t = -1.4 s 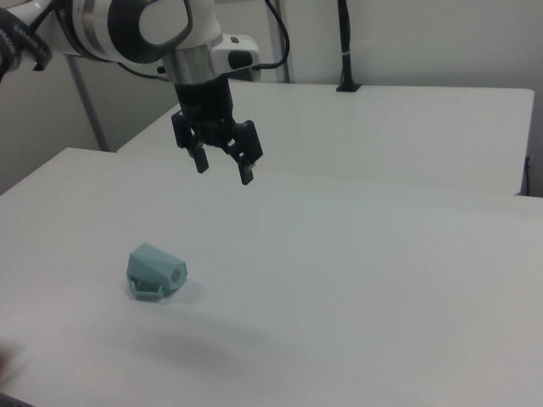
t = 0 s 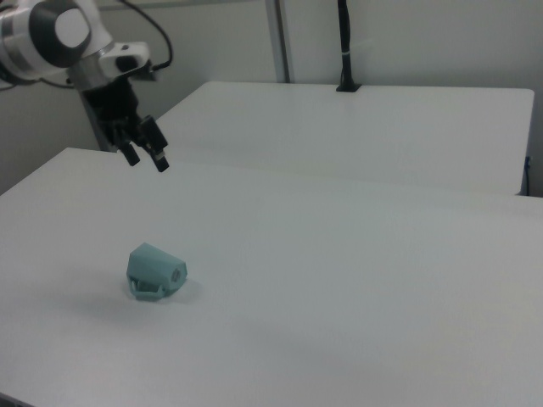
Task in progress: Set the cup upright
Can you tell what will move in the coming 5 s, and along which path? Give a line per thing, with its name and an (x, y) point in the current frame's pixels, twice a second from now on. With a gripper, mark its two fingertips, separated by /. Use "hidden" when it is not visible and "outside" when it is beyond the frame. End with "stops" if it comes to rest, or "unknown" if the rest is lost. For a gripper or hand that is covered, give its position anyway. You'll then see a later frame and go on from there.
teal mug: (156, 271) (156, 271) (156, 271) (156, 272) (156, 272) (156, 272) (157, 272) (157, 272) (161, 266) (164, 258) (160, 243)
gripper: (163, 167)/(137, 161) (133, 188)/(115, 188) (131, 217)/(116, 224) (142, 242)/(131, 252) (149, 253)/(139, 265) (155, 259)/(147, 271) (162, 260)/(160, 265) (161, 266)/(161, 267) (161, 266)/(161, 266) (159, 245)/(159, 245) (160, 233)/(160, 233)

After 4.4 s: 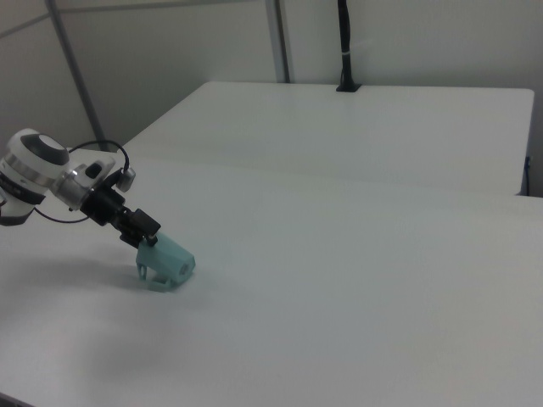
teal mug: (165, 261) (161, 246) (157, 231) (159, 226) (170, 232) (181, 238) (184, 238) stops
gripper: (161, 250)/(161, 250) (159, 237)/(159, 237) (154, 217)/(154, 217) (167, 209)/(167, 209) (179, 209)/(179, 209) (192, 236)/(192, 236) (201, 243)/(198, 241) (209, 246)/(189, 233) (212, 234)/(187, 218) (216, 206)/(188, 192) (239, 181)/(200, 173)

